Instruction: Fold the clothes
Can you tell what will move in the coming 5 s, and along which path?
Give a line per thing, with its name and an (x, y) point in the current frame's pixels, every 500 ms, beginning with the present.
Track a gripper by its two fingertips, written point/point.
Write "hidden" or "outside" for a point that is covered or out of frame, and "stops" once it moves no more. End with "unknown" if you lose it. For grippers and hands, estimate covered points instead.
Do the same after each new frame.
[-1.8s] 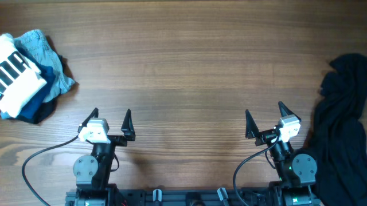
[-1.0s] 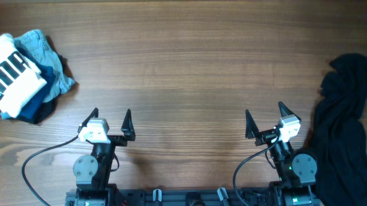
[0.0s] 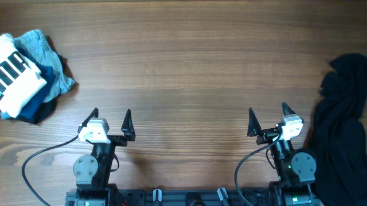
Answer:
black shirt: (343, 140) (343, 140) (341, 139) (339, 138) (292, 116) (245, 94) (245, 94) (245, 94) (237, 91) (195, 79) (187, 76)
robot's left gripper: (98, 109)/(128, 110) (100, 115)/(129, 112) (101, 112)/(129, 108) (101, 112)/(130, 108) (101, 108)/(129, 104) (102, 103)/(130, 99) (139, 102)/(160, 97) (173, 95)/(184, 94) (156, 58)/(156, 58) (132, 117)/(152, 102) (138, 114)/(155, 103)
robot's right gripper: (252, 108)/(282, 103) (260, 106)/(289, 109) (279, 118)/(304, 135) (306, 150)/(312, 159) (245, 100)/(246, 101) (207, 78)/(228, 81) (260, 91)/(281, 105) (259, 96)/(281, 110) stops

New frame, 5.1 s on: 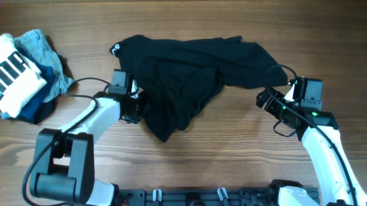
black shirt: (187, 76) (172, 77) (171, 77) (169, 78) (169, 80) (174, 82) (178, 84) (178, 84) (178, 84) (180, 81) (184, 80)
robot's left gripper: (147, 112)/(154, 108) (100, 97)/(103, 94) (122, 132)/(143, 115) (138, 117)/(144, 113) (126, 132)/(126, 132) (120, 127)/(120, 127) (119, 129)/(131, 116) (157, 138)/(172, 129) (159, 138)/(173, 129) (155, 134)/(155, 134) (130, 108)/(130, 108)
robot's right gripper: (259, 96)/(281, 111) (259, 97)/(281, 111) (257, 99)/(279, 114) (256, 103)/(277, 117) (255, 96)/(259, 99) (272, 95)/(272, 95) (280, 93)/(280, 93) (280, 93)/(280, 93) (280, 94)/(280, 94) (279, 95)/(280, 95) (284, 92)/(284, 92)

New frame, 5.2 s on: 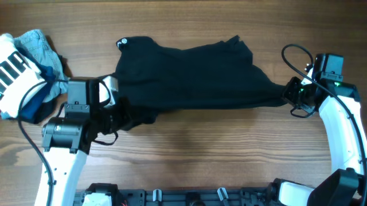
black shirt: (187, 80) (189, 85) (189, 84) (189, 84) (189, 84) (189, 84) (189, 84) (189, 84) (190, 84) (196, 85) (214, 90)
robot's left gripper: (137, 111)/(137, 111) (127, 85)/(149, 74) (153, 104)/(178, 101) (155, 93)/(173, 93) (157, 89)/(176, 89) (158, 94)/(177, 94) (162, 94)/(180, 94) (170, 94)/(173, 94) (164, 88)/(164, 88) (175, 86)/(175, 86) (201, 121)/(210, 124)
robot's right gripper: (287, 96)/(288, 96) (289, 97)/(289, 97) (289, 97)/(290, 97) (289, 97)/(290, 97) (289, 97)/(290, 97) (289, 97)/(290, 97) (289, 97)/(290, 97) (289, 97)/(290, 97) (289, 97)/(290, 97) (307, 103)/(308, 103) (312, 104)/(313, 104)

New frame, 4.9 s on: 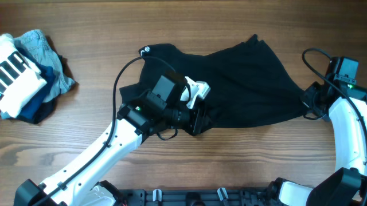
black shirt: (214, 90) (214, 90) (214, 90) (214, 90) (204, 78) (209, 84) (215, 72) (195, 10) (204, 44) (204, 65) (202, 71)
robot's left gripper: (208, 121)/(215, 123) (184, 111)/(197, 112) (185, 110)/(194, 111) (189, 108)/(189, 108) (121, 66)/(121, 66) (81, 57)/(81, 57) (126, 14)/(126, 14) outside (152, 95)/(152, 95) (141, 108)/(141, 108) (130, 112)/(130, 112)
robot's right gripper: (312, 104)/(313, 104) (310, 104)/(311, 104) (310, 104)/(311, 104) (309, 104)/(309, 104) (313, 80)/(313, 80) (348, 56)/(349, 56) (314, 9)/(315, 9) outside (294, 76)/(294, 76) (296, 92)/(297, 92) (284, 109)/(284, 109)

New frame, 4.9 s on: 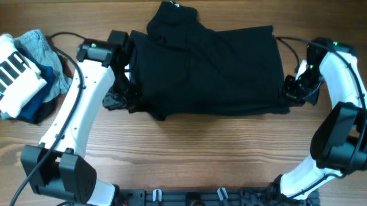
black shirt: (202, 70) (200, 76) (197, 79) (198, 78) (200, 77) (201, 76) (201, 76) (202, 97) (201, 103) stops
robot's left gripper: (130, 108)/(130, 108) (119, 126)/(119, 126) (116, 101)/(116, 101) (131, 72)/(131, 72) (134, 65)/(134, 64) (124, 78)/(136, 73) (129, 100)/(140, 95) (129, 126)/(129, 126) (115, 104)/(140, 92) (135, 56)/(158, 52) (164, 50)/(170, 50)
robot's right gripper: (285, 105)/(285, 105) (289, 116)/(289, 116) (284, 97)/(284, 98) (281, 80)/(282, 80) (279, 75)/(279, 75) (274, 87)/(285, 94) (271, 98)/(273, 99) (283, 122)/(283, 123) (280, 107)/(298, 119) (274, 99)/(291, 110) (274, 99)/(291, 110)

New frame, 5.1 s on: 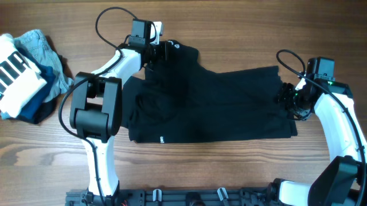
black shirt: (201, 103) (201, 104) (201, 104) (201, 105) (201, 106) (200, 115) (201, 118) stops
robot's left gripper: (167, 51)/(167, 51) (160, 51)/(160, 51) (160, 58)/(160, 58) (159, 59)/(159, 59) (153, 58)/(153, 58) (142, 91)/(142, 91) (138, 118)/(140, 117) (132, 103)/(147, 101) (150, 97)/(150, 97) (137, 116)/(137, 116) (122, 112)/(139, 109)
robot's right gripper: (274, 99)/(291, 109) (280, 67)/(299, 76) (269, 65)/(286, 73) (273, 72)/(273, 72) (282, 78)/(282, 78) (292, 101)/(292, 101) (288, 116)/(290, 116) (290, 117)/(293, 118) stops

